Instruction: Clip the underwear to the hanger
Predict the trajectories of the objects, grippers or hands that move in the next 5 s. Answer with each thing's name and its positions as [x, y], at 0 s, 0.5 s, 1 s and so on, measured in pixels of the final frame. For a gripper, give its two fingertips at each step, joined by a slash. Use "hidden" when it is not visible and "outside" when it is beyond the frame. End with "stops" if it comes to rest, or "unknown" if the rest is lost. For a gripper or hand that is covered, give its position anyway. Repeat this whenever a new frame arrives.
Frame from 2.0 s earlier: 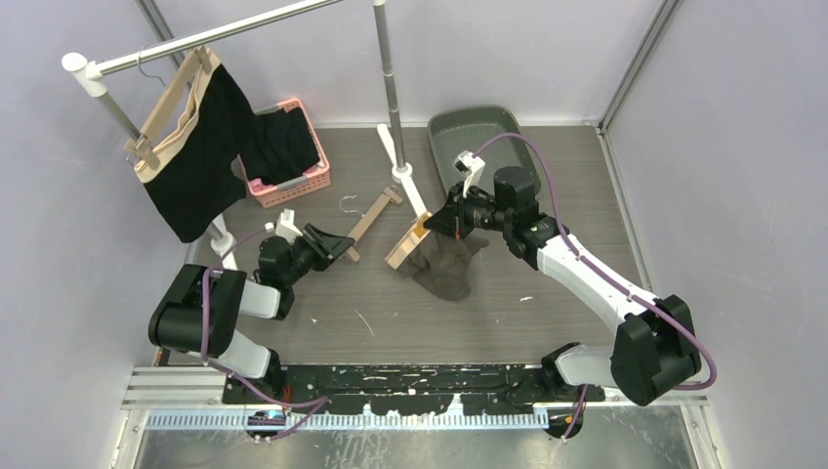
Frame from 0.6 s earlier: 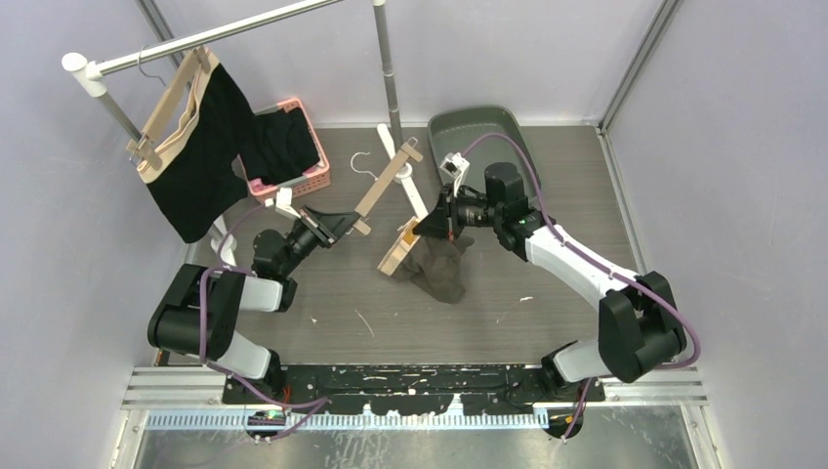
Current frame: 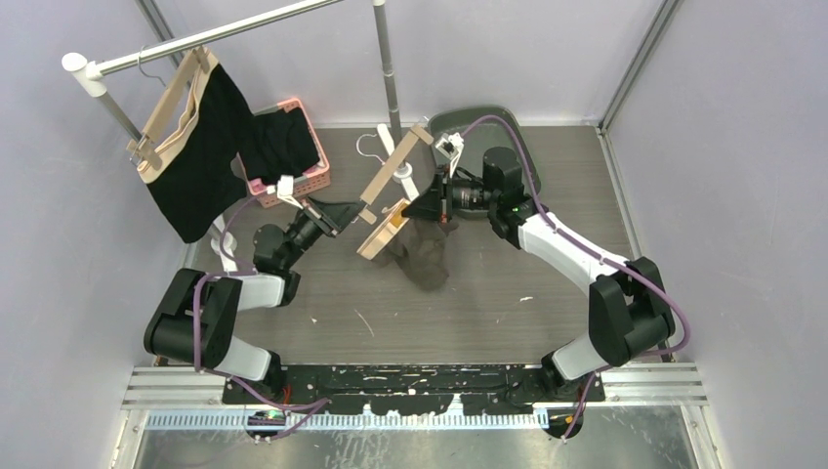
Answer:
wooden clip hanger: [389, 170] [390, 162] [390, 154] [392, 150] [394, 148] [396, 145] [396, 143] [398, 146] [400, 144] stops
brown underwear with tan waistband: [413, 244] [409, 241] [406, 235] [403, 233] [402, 233] [401, 232] [402, 231] [404, 233] [405, 229] [406, 224] [408, 219]
robot's left gripper: [362, 202]/[363, 202] [362, 196]/[363, 196] [361, 188]/[362, 188] [366, 187]/[366, 187] [367, 184]/[368, 185] [367, 183]/[368, 183] [368, 179]/[369, 180] stops
robot's right gripper: [403, 212]/[403, 211] [401, 205]/[401, 204] [399, 201]/[400, 200] [398, 199]/[398, 198] [397, 199]/[397, 198] [396, 198]/[396, 197] [396, 198]/[396, 197] [396, 199]/[396, 198] [396, 199]/[396, 198] [397, 193]/[397, 192] [406, 182]/[407, 181]

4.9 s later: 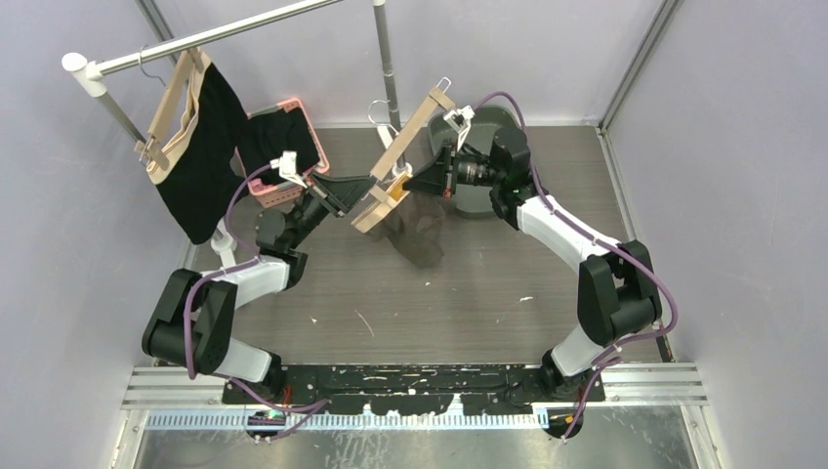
brown underwear with tan waistband: [406, 220] [414, 212] [427, 200] [429, 198] [430, 197] [431, 196] [433, 199] [433, 200] [433, 200] [438, 223] [433, 252]
robot's right gripper: [404, 184]/[404, 183] [411, 174]/[412, 173] [427, 161]/[427, 160] [429, 158]/[429, 157] [432, 155]/[432, 154] [432, 156]/[433, 155] [434, 160]/[434, 159] [434, 159]/[434, 158] [434, 159]/[434, 158] [433, 179]/[433, 178] [418, 224]/[419, 224]

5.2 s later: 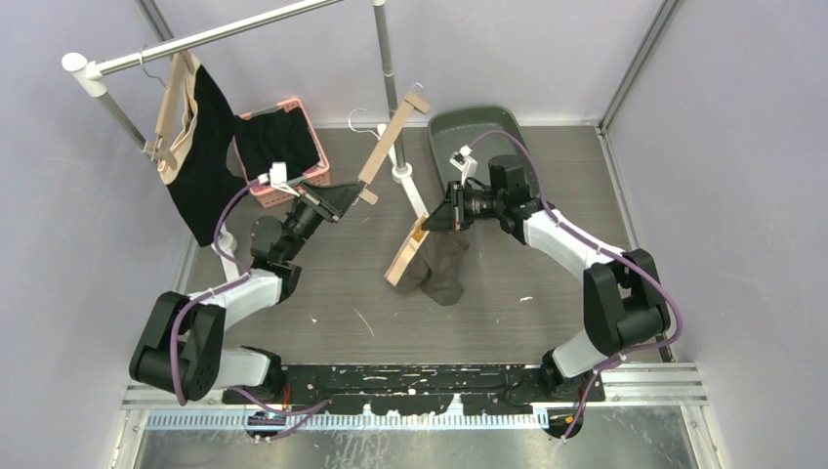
wooden clip hanger: [386, 145] [383, 151] [381, 154] [378, 156] [374, 159] [377, 161] [384, 159] [394, 156] stops
brown underwear with tan waistband: [431, 262] [438, 267] [442, 271] [442, 272] [442, 272] [440, 273] [430, 271] [410, 254] [406, 241] [411, 234] [414, 231]
robot's left gripper: [360, 182]/[361, 181] [356, 186]/[357, 185] [356, 188]/[357, 188] [352, 190]/[354, 190] [350, 195]/[352, 194] [349, 196]/[351, 195] [358, 195]/[359, 195] [365, 191]/[365, 191] stops
robot's right gripper: [424, 226]/[424, 225] [450, 236]/[464, 238] [424, 235]/[444, 227] [414, 262]/[432, 248] [414, 277]/[430, 262] [423, 269]/[425, 267] [411, 253]/[413, 250] [395, 234]/[397, 231] [401, 218]/[403, 216] [405, 215]/[406, 213] [408, 211]/[409, 209]

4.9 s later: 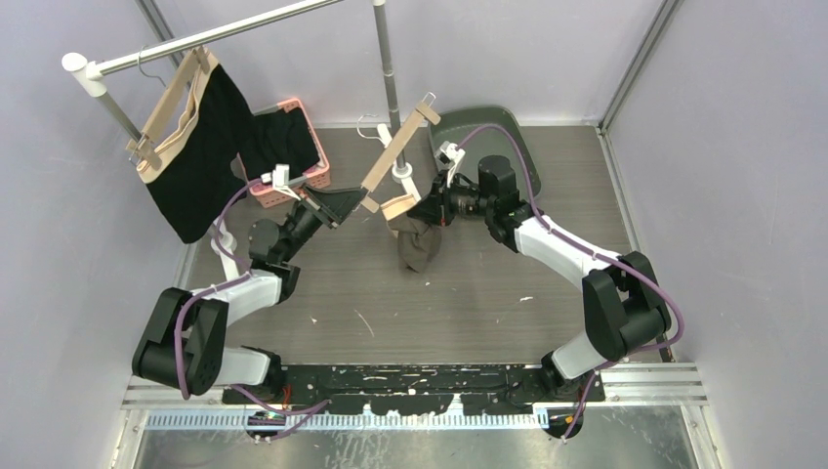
wooden clip hanger: [393, 152] [395, 153] [397, 154] [401, 153] [405, 152] [413, 156] [416, 159] [418, 162] [420, 165] [413, 185] [404, 209]
brown underwear with tan waistband: [414, 232] [411, 229] [410, 229] [409, 231] [408, 231] [408, 233] [407, 234] [407, 235] [406, 237] [405, 249] [404, 263]
robot's left gripper: [363, 188]/[363, 189] [364, 190]/[364, 190] [366, 189]/[367, 189] [369, 186]/[370, 187] [373, 184]/[374, 184] [380, 186]/[380, 186] [384, 186]/[385, 187] [386, 190]/[386, 190] [386, 191]/[387, 191] [386, 192]/[388, 193] [378, 218]/[380, 217]
robot's right gripper: [408, 212]/[410, 210] [407, 209]/[409, 207] [406, 208]/[408, 206] [406, 209]/[407, 206] [403, 208]/[405, 205] [403, 213]/[405, 211] [399, 213]/[400, 211] [397, 216]/[398, 214] [397, 217]/[399, 215] [397, 219]/[398, 216] [399, 238]/[404, 231]

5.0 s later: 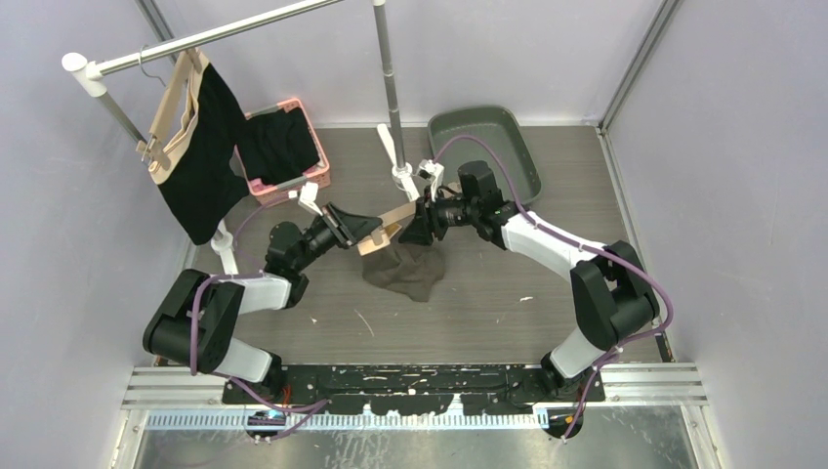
wooden clip hanger: [404, 211] [400, 226] [398, 244] [395, 253] [394, 255] [391, 256] [380, 258] [367, 257] [366, 251] [365, 256] [364, 258]
brown underwear with tan waistband: [404, 264] [401, 267] [400, 269] [398, 271] [397, 272] [395, 273] [389, 273] [379, 272] stops
robot's left gripper: [377, 219]/[380, 218] [369, 236]/[374, 234] [359, 245]/[367, 242] [334, 246]/[348, 241] [338, 228]/[353, 221] [339, 226]/[354, 219] [338, 226]/[353, 219] [333, 231]/[349, 223] [330, 233]/[346, 225] stops
robot's right gripper: [399, 239]/[404, 231] [404, 238]/[414, 233] [410, 235]/[423, 236] [414, 242]/[428, 247] [423, 236]/[439, 244] [410, 239]/[427, 247] [393, 244]/[409, 250] [373, 242]/[389, 244] [365, 220]/[384, 219] [370, 236]/[391, 236] [360, 238]/[382, 239]

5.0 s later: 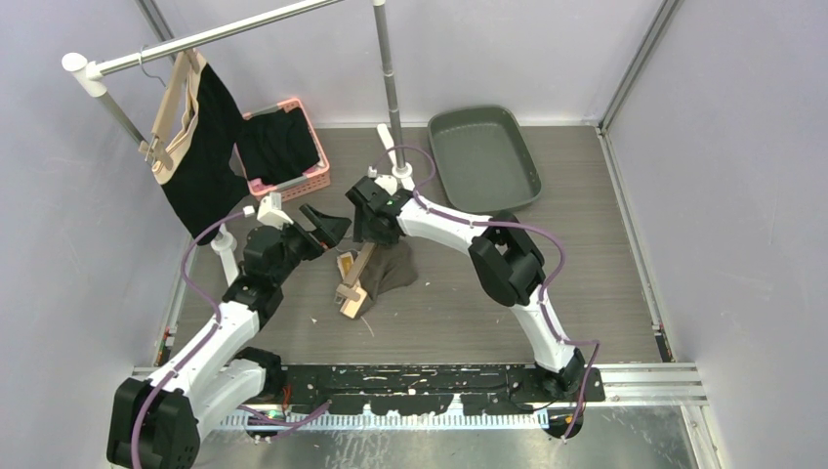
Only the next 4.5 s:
brown underwear with tan waistband: [378, 273] [378, 273] [378, 275] [378, 275] [384, 278] [389, 281] [390, 277] stops
robot's left gripper: [324, 232]/[347, 219] [322, 231]/[343, 218] [319, 236]/[339, 224] [319, 240]/[340, 227] [319, 245]/[340, 232] [319, 247]/[340, 234] [326, 226]/[347, 213] [337, 216]/[354, 204] [345, 208]/[359, 199] [354, 202]/[362, 192]

